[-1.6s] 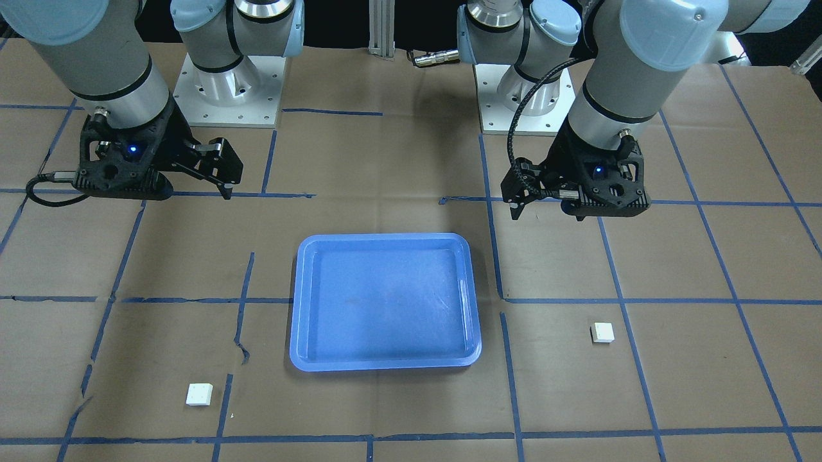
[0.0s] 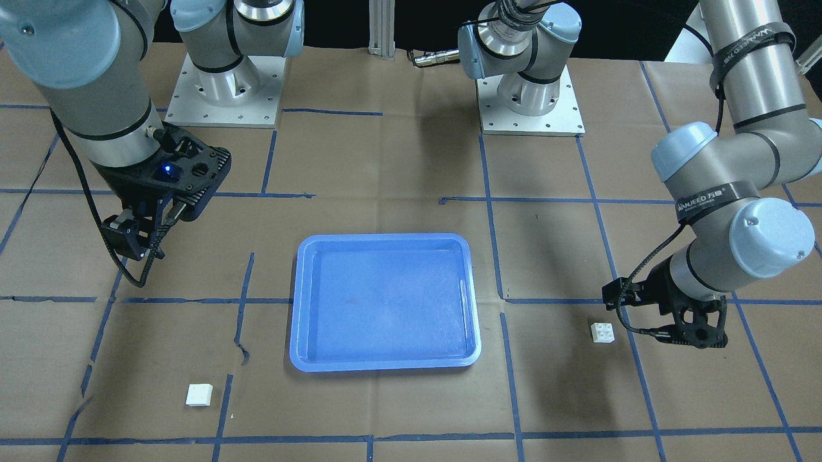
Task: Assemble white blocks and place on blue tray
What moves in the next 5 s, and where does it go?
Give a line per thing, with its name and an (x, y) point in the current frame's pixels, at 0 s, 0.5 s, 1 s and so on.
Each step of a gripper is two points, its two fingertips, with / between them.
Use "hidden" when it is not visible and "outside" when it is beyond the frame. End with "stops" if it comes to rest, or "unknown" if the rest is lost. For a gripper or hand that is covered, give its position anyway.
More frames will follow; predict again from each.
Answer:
white block: (602, 332) (602, 332) (602, 332) (603, 333) (606, 336) (608, 338) hidden hidden hidden (388, 273) (387, 275)
white block: (199, 394) (199, 394) (199, 394) (199, 394) (199, 394) (199, 394) (199, 394) (199, 393) (200, 390) (198, 383) (193, 367)
robot's left gripper: (655, 307)/(606, 302) (643, 330)/(597, 324) (630, 331)/(586, 324) (618, 327)/(581, 320) (616, 329)/(588, 325) (614, 332)/(596, 328) (550, 323)/(534, 312) (464, 302)/(456, 285) (418, 283)/(416, 266) (391, 278)/(390, 262) (388, 281)/(385, 265)
robot's right gripper: (196, 202)/(159, 253) (167, 241)/(137, 298) (137, 297)/(110, 362) (148, 331)/(133, 394) (181, 345)/(170, 402) (195, 351)/(186, 404) (197, 357)/(188, 410) (197, 364)/(188, 414) (198, 366)/(190, 410) (196, 380)/(193, 400) (186, 374)/(182, 395)

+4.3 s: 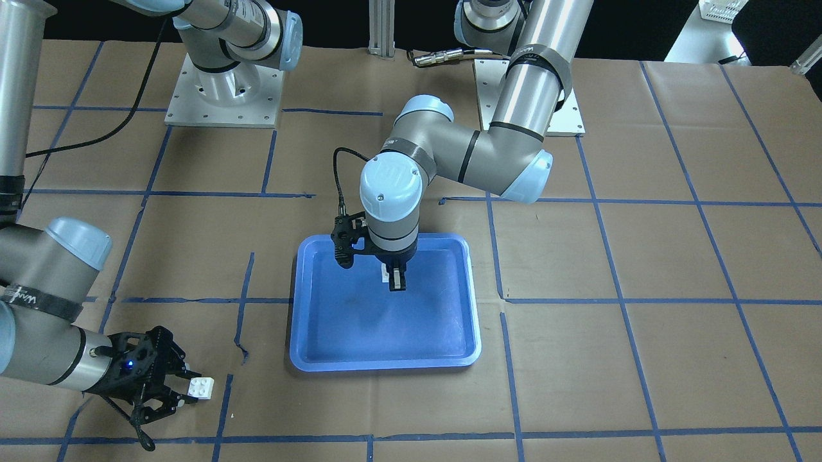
white block: (200, 388) (195, 372) (189, 357) (183, 342) (186, 336) (192, 330) (216, 311) (262, 304) (307, 297) (343, 290) (356, 283)
robot's left gripper: (397, 280)/(396, 263) (388, 279)/(386, 264) (386, 283)/(383, 268) (391, 286)/(388, 271) (393, 295)/(388, 260) (394, 295)/(388, 252) (424, 251)/(411, 206) (470, 181)/(436, 143) (495, 141)/(438, 125) (502, 131)/(442, 123) (517, 129)/(456, 119)
robot's right gripper: (198, 378)/(194, 400) (190, 380)/(186, 400) (179, 351)/(175, 373) (180, 333)/(176, 355) (180, 330)/(176, 351) (190, 320)/(186, 341) (214, 303)/(212, 323) (267, 291)/(266, 310) (319, 289)/(318, 306) (345, 281)/(344, 297) (354, 277)/(353, 292)

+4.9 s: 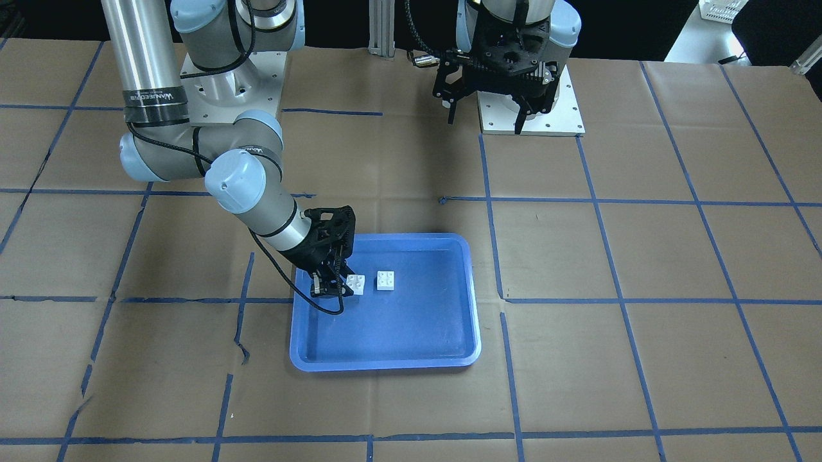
white block: (355, 284) (359, 282) (363, 281) (367, 280) (371, 278) stops
robot's left gripper: (513, 130)/(452, 121) (527, 124)/(466, 115) (547, 128)/(485, 120) (572, 129)/(508, 124) stops
robot's right gripper: (352, 278)/(350, 293) (360, 274)/(359, 289) (361, 272)/(360, 288) (362, 274)/(361, 289) (366, 273)/(365, 288) stops

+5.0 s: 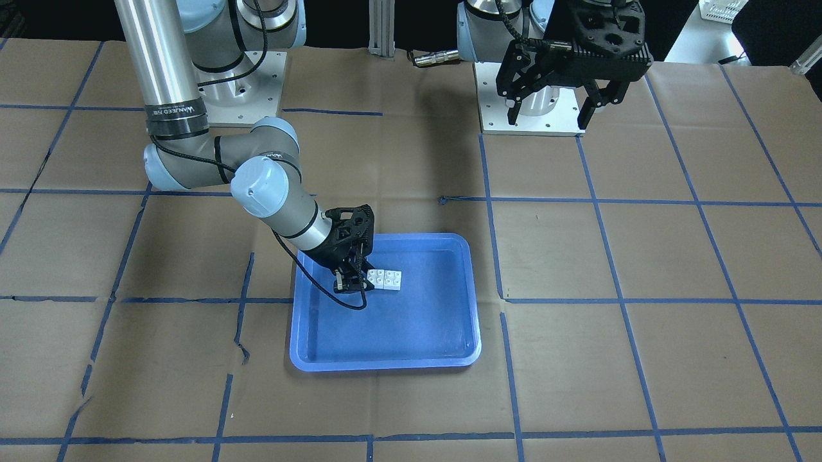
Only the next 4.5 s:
robot's right gripper: (372, 273)/(371, 288) (372, 273)/(371, 287) (373, 270)/(372, 288) (375, 259)/(373, 294) (372, 261)/(367, 301) (361, 253)/(351, 298) (332, 236)/(302, 281) (274, 213)/(218, 235) (234, 185)/(170, 184) (232, 176)/(168, 173)

